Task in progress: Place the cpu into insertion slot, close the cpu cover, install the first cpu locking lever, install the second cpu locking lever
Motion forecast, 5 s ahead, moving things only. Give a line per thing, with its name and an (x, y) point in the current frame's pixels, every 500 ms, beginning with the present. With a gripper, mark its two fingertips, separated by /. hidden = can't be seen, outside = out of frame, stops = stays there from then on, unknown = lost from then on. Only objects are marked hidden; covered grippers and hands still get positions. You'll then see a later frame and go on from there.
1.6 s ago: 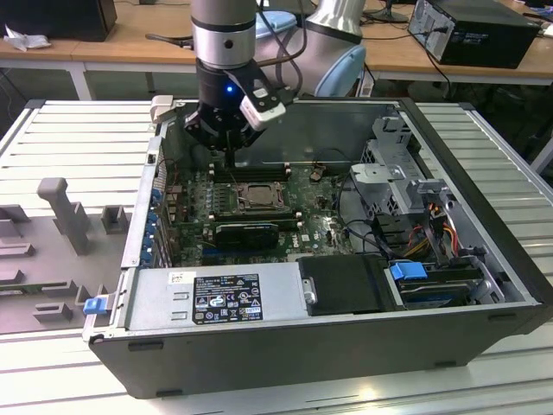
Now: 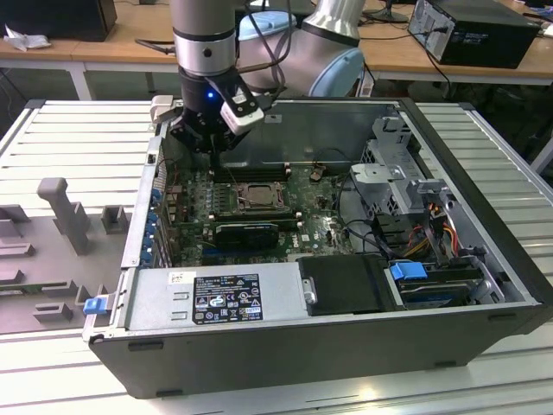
first metal CPU locking lever: (233, 176) (233, 176) (233, 176) (238, 176) (244, 176) (250, 176) (255, 176) stops
gripper: (214, 179)/(214, 179) (213, 176)/(213, 176) (219, 175)/(218, 175) (235, 175)/(234, 175) (243, 175)/(243, 175) (245, 176)/(244, 176) (244, 175)/(244, 175) (246, 177)/(246, 177) (251, 180)/(251, 180) (252, 180)/(251, 180) (255, 180)/(255, 181)

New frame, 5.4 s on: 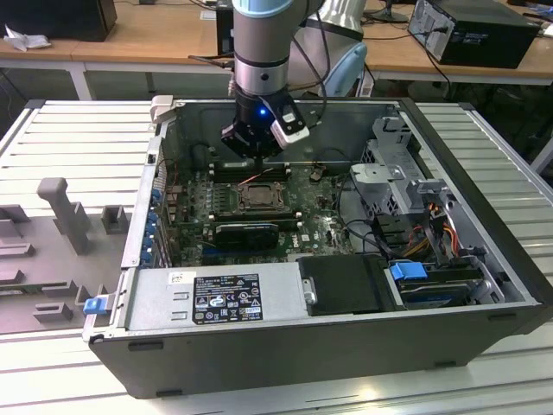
gripper: (258, 181)/(258, 181) (267, 188)/(267, 188) (267, 189)/(267, 189) (267, 190)/(267, 190) (268, 191)/(267, 191) (267, 191)/(267, 191) (267, 190)/(267, 190) (268, 182)/(268, 182) stops

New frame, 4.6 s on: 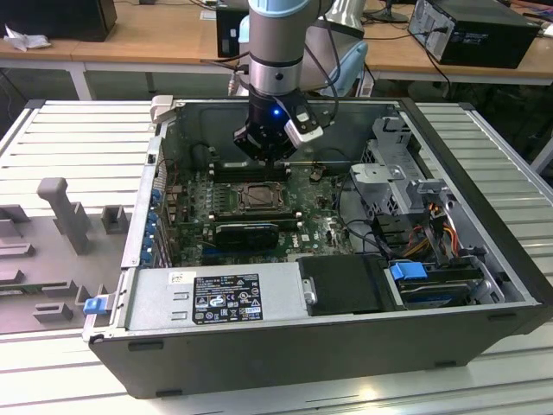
gripper: (268, 184)/(268, 184) (268, 185)/(268, 185) (269, 187)/(269, 187) (269, 188)/(269, 188) (270, 185)/(269, 185) (270, 180)/(270, 180) (271, 185)/(271, 185) (272, 190)/(272, 190) (273, 195)/(273, 195) (275, 203)/(274, 203) (274, 209)/(274, 209)

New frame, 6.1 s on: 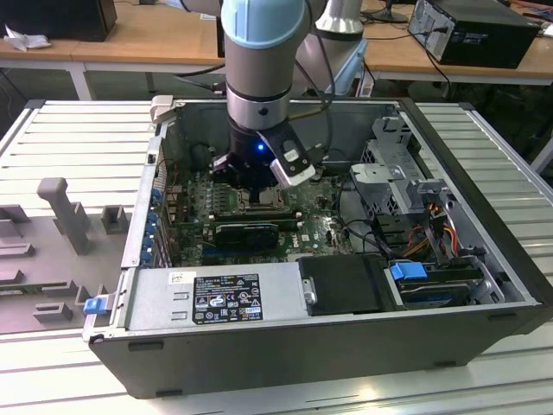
gripper: (255, 212)/(254, 212) (250, 217)/(250, 217) (246, 219)/(246, 219) (242, 220)/(242, 220) (240, 222)/(240, 222) (240, 224)/(240, 224) (238, 225)/(238, 225) (236, 223)/(236, 223) (236, 223)/(235, 223) (234, 216)/(234, 216) (234, 208)/(234, 208)

